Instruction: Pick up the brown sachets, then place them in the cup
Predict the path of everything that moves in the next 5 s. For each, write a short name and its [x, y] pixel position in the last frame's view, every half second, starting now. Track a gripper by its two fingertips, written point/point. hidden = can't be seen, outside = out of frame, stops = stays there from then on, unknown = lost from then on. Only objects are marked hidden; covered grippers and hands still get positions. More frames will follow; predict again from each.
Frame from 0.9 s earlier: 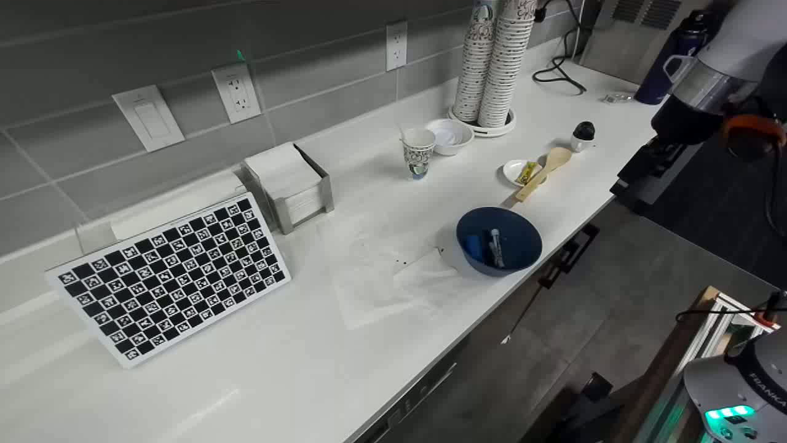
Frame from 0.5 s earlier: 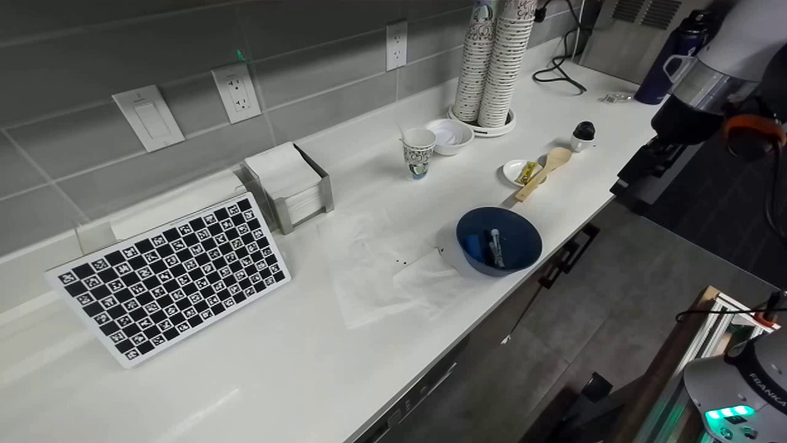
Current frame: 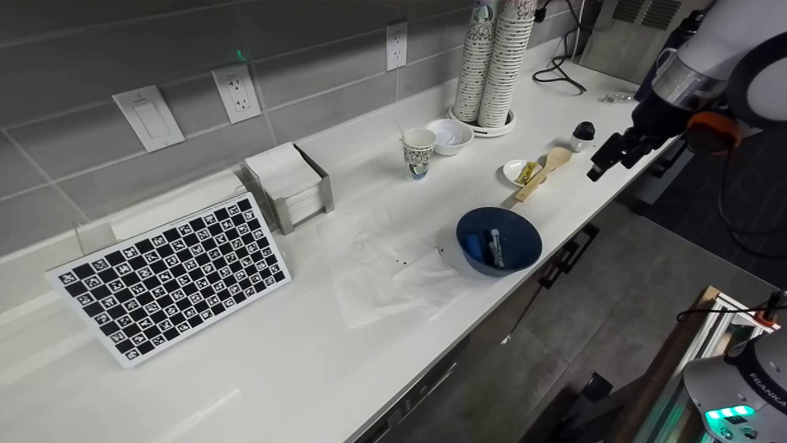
yellow-brown sachet: [526, 172] [526, 172] [526, 172] [526, 172] [526, 172] [526, 172] [526, 172] [526, 172] [526, 172] [524, 171] [523, 153]
gripper: [624, 165]/[592, 177] [595, 159]/[559, 167] [595, 162]/[557, 167] [570, 169]/[533, 167] [555, 172]/[521, 169] [546, 171]/[515, 159] [536, 166]/[515, 155] [538, 170]/[516, 158] [536, 174]/[516, 163] [525, 170]/[521, 168] [523, 163]/[522, 162]

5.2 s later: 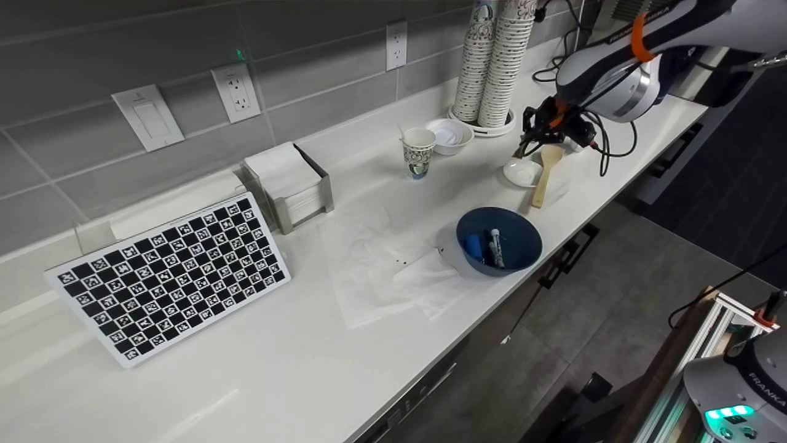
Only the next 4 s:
yellow-brown sachet: [523, 145] [486, 133] [449, 120] [425, 118] [425, 125] [425, 119] [433, 121] [421, 124] [414, 126]
gripper: [523, 145]/[522, 144] [487, 121]/[487, 121] [441, 103]/[440, 103] [424, 110]/[423, 110] [426, 116]/[425, 116] [425, 109]/[424, 109] [432, 114]/[432, 114] [420, 120]/[420, 120] [426, 115]/[413, 111]

